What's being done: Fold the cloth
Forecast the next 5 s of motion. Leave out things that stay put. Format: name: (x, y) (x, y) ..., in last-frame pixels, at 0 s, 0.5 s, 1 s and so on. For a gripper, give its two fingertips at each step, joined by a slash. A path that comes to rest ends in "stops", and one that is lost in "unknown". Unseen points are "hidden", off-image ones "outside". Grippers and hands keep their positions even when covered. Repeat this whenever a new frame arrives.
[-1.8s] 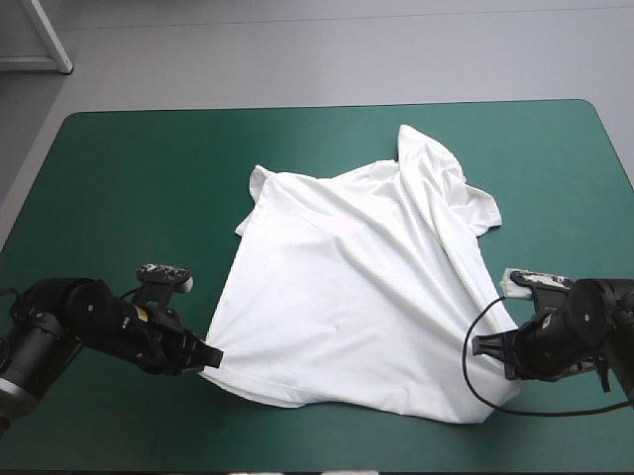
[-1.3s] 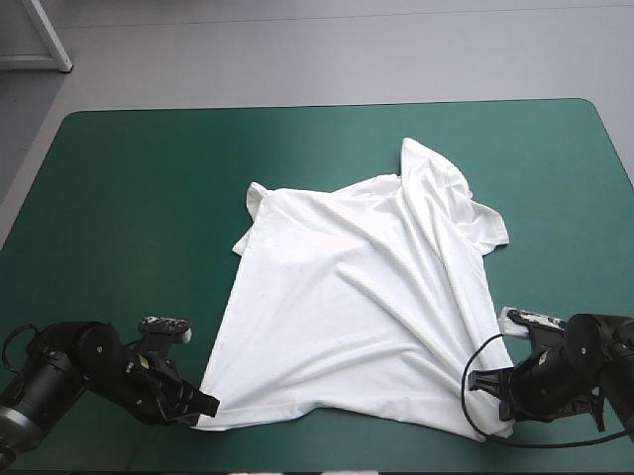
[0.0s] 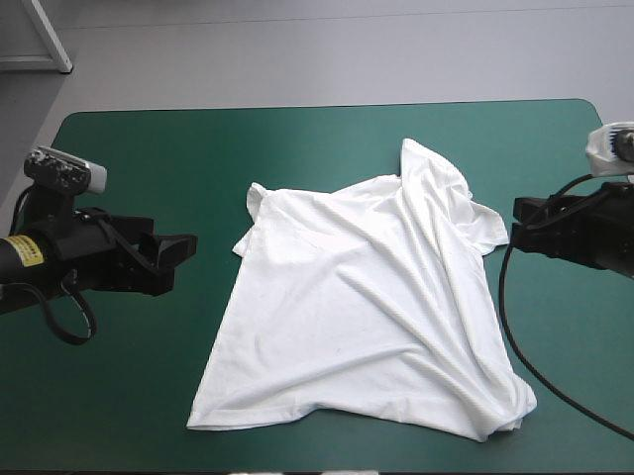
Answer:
white T-shirt: (365, 302) (365, 302) (365, 302) (365, 302) (365, 302) (365, 302) (367, 301) (368, 300) (369, 300) (369, 300) (379, 266)
left gripper: (195, 247)/(195, 239) (189, 223)/(189, 215) (186, 273)/(189, 258) (184, 415)/(194, 388) (193, 424)/(200, 397) (200, 418)/(207, 394) (207, 417)/(212, 402) (214, 416)/(216, 411) (215, 416)/(217, 412) (215, 416)/(217, 412) (233, 308)/(234, 303)
right gripper: (515, 213)/(515, 204) (550, 212)/(550, 203) (559, 243)/(557, 225) (537, 313)/(530, 276) (537, 313)/(530, 276) (536, 318)/(529, 282) (523, 372)/(518, 333) (511, 426)/(506, 385) (512, 428)/(509, 389) (512, 420)/(511, 413) (528, 310)/(528, 304)

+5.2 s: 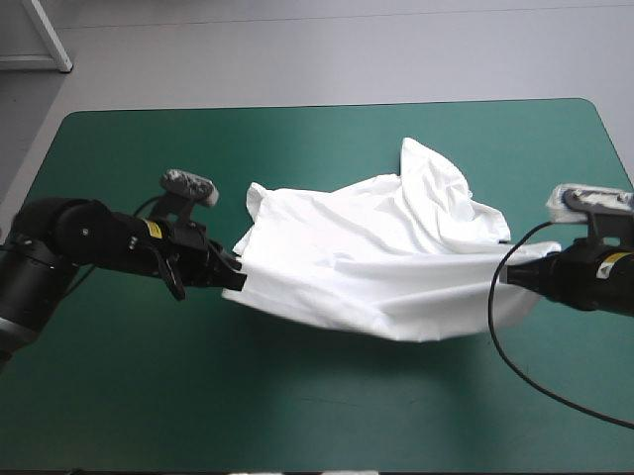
white T-shirt: (382, 253) (377, 211) (370, 173) (361, 148) (359, 110) (360, 127) (357, 180) (362, 230) (374, 278) (376, 288) (376, 289)
left gripper: (239, 270)/(240, 264) outside outside outside (216, 20)/(217, 15) (230, 96)/(231, 92) (228, 225)/(229, 221) (202, 339)/(204, 335) (201, 401)/(203, 397) (187, 435)/(190, 428) (191, 410)/(208, 371)
right gripper: (534, 271)/(534, 265) outside outside outside (487, 33)/(487, 28) (477, 119)/(477, 115) (477, 245)/(476, 241) (503, 327)/(502, 323) (524, 403)/(523, 399) (526, 411)/(525, 404) (514, 349)/(511, 314)

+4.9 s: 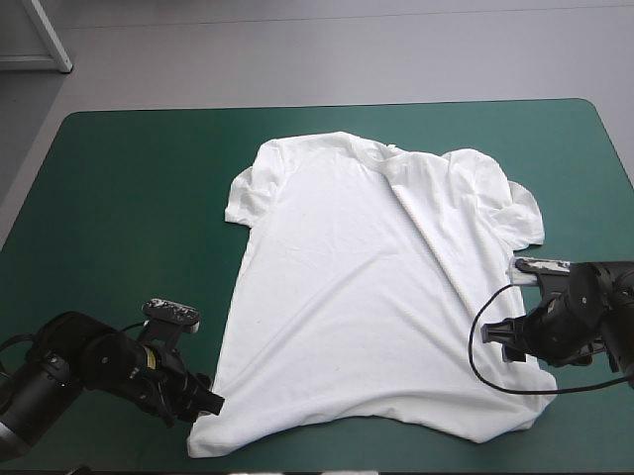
left gripper: (193, 423)/(210, 383) (178, 335)/(194, 300) (184, 236)/(199, 201) (240, 233)/(251, 207) (248, 242)/(255, 226) (256, 250)/(258, 246) (257, 250)/(259, 246) (257, 250)/(259, 246) (257, 247)/(259, 243) (257, 243)/(259, 239) (254, 225)/(256, 221)
right gripper: (510, 361)/(507, 327) (534, 275)/(531, 235) (570, 210)/(564, 168) (578, 211)/(573, 168) (567, 223)/(563, 181) (556, 235)/(553, 194) (510, 232)/(511, 200) (499, 247)/(500, 218) (494, 254)/(495, 234) (489, 262)/(489, 250) (488, 251)/(487, 248)

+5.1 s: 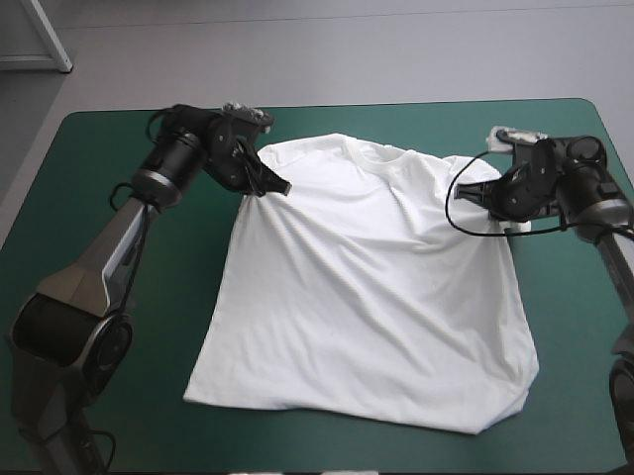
white T-shirt: (369, 283) (373, 209) (356, 157) (350, 120) (348, 157) (348, 232) (348, 271) (348, 287) (349, 300) stops
left gripper: (250, 194)/(252, 190) (211, 96)/(212, 90) (149, 71)/(149, 62) (172, 42)/(173, 36) (182, 134)/(183, 130) (181, 266)/(183, 261) (184, 322)/(187, 312) (188, 331)/(192, 312) (192, 332)/(197, 304) (187, 275)/(196, 243) (187, 272)/(197, 239)
right gripper: (493, 219)/(492, 215) (533, 115)/(533, 109) (560, 63)/(560, 55) (521, 66)/(521, 60) (499, 160)/(499, 156) (496, 286)/(496, 282) (495, 338)/(494, 328) (494, 343)/(494, 323) (496, 342)/(496, 313) (516, 299)/(511, 280) (527, 333)/(524, 312)

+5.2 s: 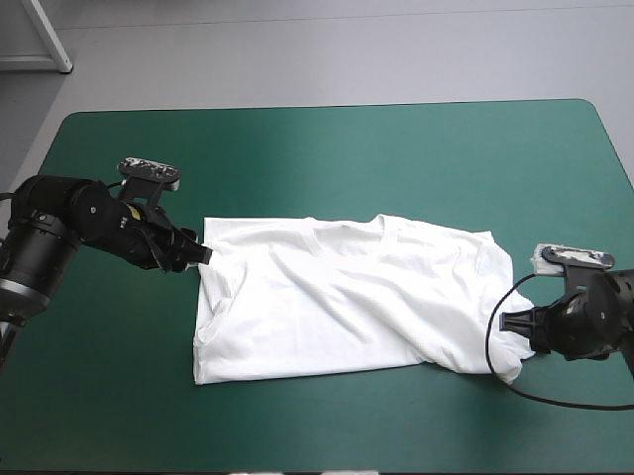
left gripper: (187, 272)/(197, 239) (187, 272)/(197, 239) (187, 272)/(197, 239) (188, 272)/(198, 239) (190, 272)/(201, 239) (190, 272)/(201, 239) (190, 271)/(201, 238) (190, 270)/(201, 237) (190, 273)/(201, 240) (190, 288)/(202, 254) (197, 387)/(208, 359)
right gripper: (532, 350)/(530, 328) (529, 347)/(530, 329) (527, 343)/(529, 330) (532, 339)/(532, 335) (501, 310)/(501, 306) (473, 313)/(473, 309) (449, 318)/(453, 308) (449, 305)/(458, 280) (473, 293)/(475, 261) (504, 315)/(498, 276) (502, 326)/(496, 286)

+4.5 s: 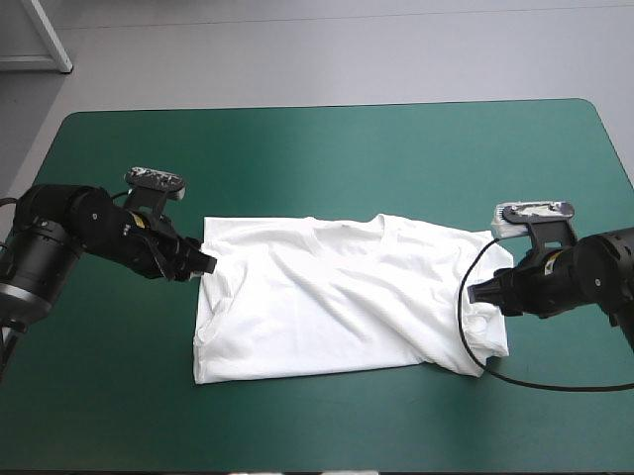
white T-shirt: (349, 296) (349, 296) (349, 296) (349, 296) (349, 296) (349, 296) (350, 276) (350, 254) (351, 243) (352, 239) (352, 236)
left gripper: (189, 281)/(201, 246) (196, 387)/(208, 358) (203, 383)/(212, 362) (208, 378)/(212, 369) (209, 376)/(211, 372) (210, 371)/(212, 367) (218, 313)/(220, 309) (223, 242)/(225, 238) (236, 203)/(238, 199) (238, 205)/(244, 195) (234, 218)/(244, 196)
right gripper: (504, 315)/(498, 275) (502, 326)/(496, 286) (501, 327)/(496, 287) (493, 347)/(488, 312) (479, 364)/(479, 341) (487, 373)/(486, 365) (486, 300)/(485, 296) (472, 242)/(471, 238) (461, 214)/(461, 210) (453, 210)/(457, 200) (447, 212)/(455, 193)

